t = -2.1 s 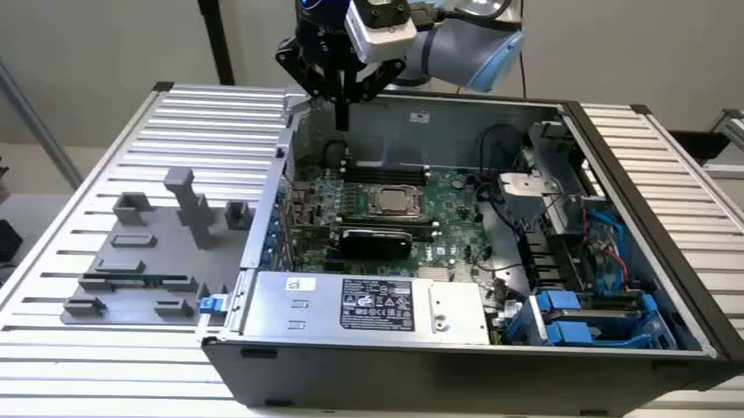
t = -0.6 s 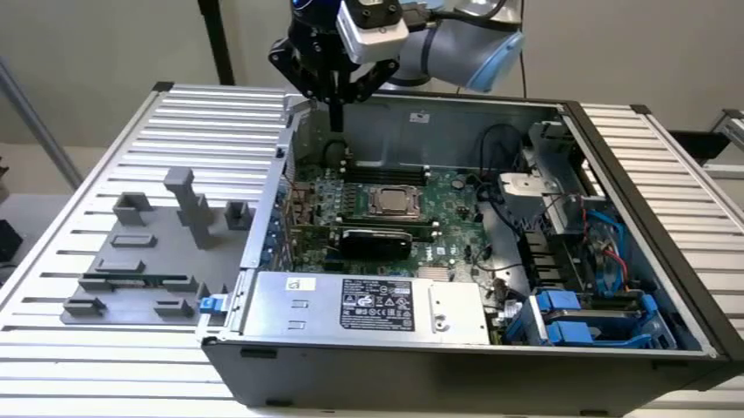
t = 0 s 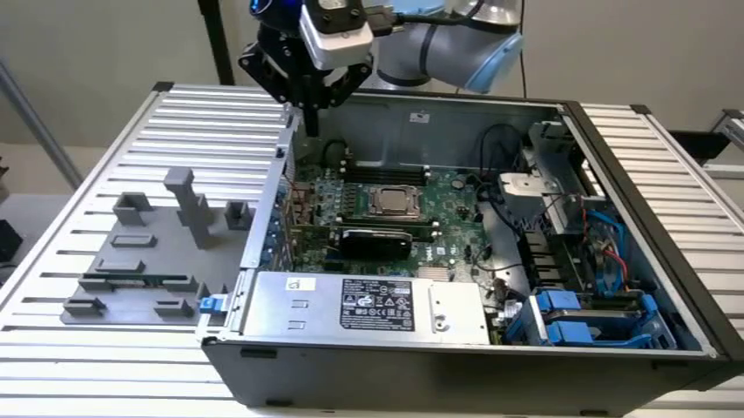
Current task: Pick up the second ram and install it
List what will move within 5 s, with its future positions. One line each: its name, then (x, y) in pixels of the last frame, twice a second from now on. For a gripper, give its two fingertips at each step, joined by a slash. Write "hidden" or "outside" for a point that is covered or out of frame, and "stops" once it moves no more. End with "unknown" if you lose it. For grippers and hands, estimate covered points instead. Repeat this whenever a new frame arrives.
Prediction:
black robot gripper: (309, 135)/(315, 135) (288, 140)/(293, 140) (265, 144)/(271, 144) (242, 149)/(249, 147) (219, 152)/(226, 152) (195, 156)/(202, 154) (172, 157)/(179, 157) (149, 159)/(156, 159) (128, 162)/(135, 161) (111, 166)/(118, 164) (95, 169)/(103, 168)

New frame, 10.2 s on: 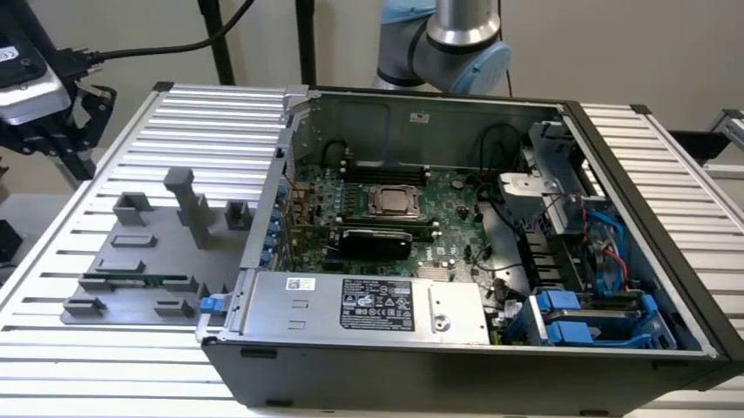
black robot gripper: (81, 179)/(90, 178) (82, 180)/(90, 179) (83, 181)/(91, 180) (84, 183)/(91, 181) (85, 184)/(92, 182) (85, 186)/(92, 183) (86, 187)/(93, 184) (87, 188)/(93, 185) (88, 190)/(94, 186) stops

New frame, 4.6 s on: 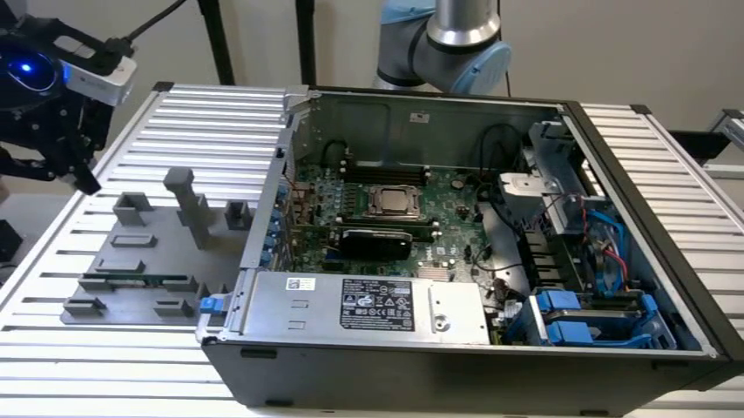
black robot gripper: (90, 193)/(95, 189) (91, 194)/(97, 191) (93, 197)/(99, 193) (95, 200)/(100, 195) (99, 204)/(103, 200) (102, 209)/(105, 204) (105, 215)/(109, 210) (106, 223)/(114, 212) (106, 233)/(120, 210) (109, 238)/(122, 215) (112, 243)/(125, 219)

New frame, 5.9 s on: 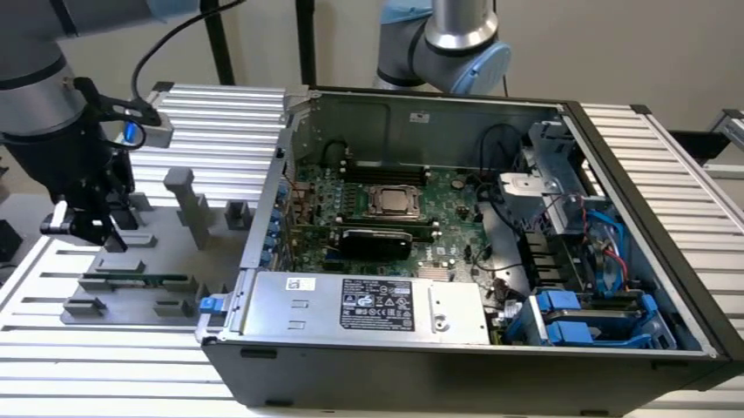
black robot gripper: (117, 251)/(130, 228) (121, 258)/(133, 235) (123, 262)/(135, 240) (126, 267)/(137, 245) (128, 273)/(138, 250) (131, 278)/(141, 255) (133, 283)/(144, 261) (135, 286)/(145, 265) (137, 288)/(146, 268) stops

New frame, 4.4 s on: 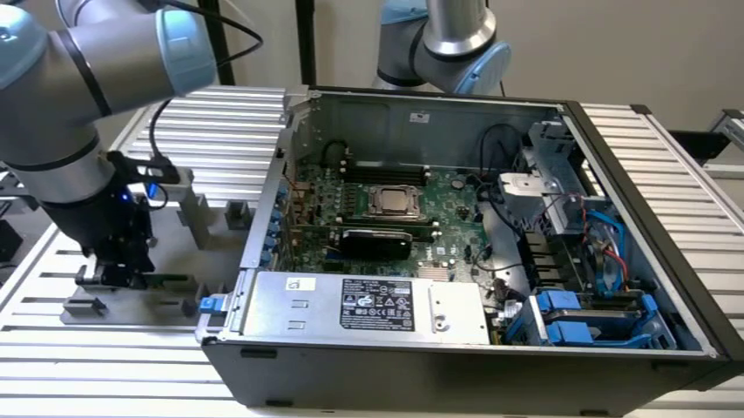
green RAM stick: (136, 280) (136, 280) (136, 280) (136, 280) (137, 279) (137, 279) (137, 279) (137, 279) (135, 278) (132, 272) (128, 264)
black robot gripper: (138, 289)/(146, 271) (140, 289)/(147, 272) (142, 288)/(147, 275) (143, 286)/(145, 279) (143, 285)/(145, 279) (143, 285)/(145, 279) (143, 284)/(145, 279) (143, 284)/(145, 278) (142, 282)/(144, 276) (138, 276)/(141, 270) (134, 269)/(136, 264)

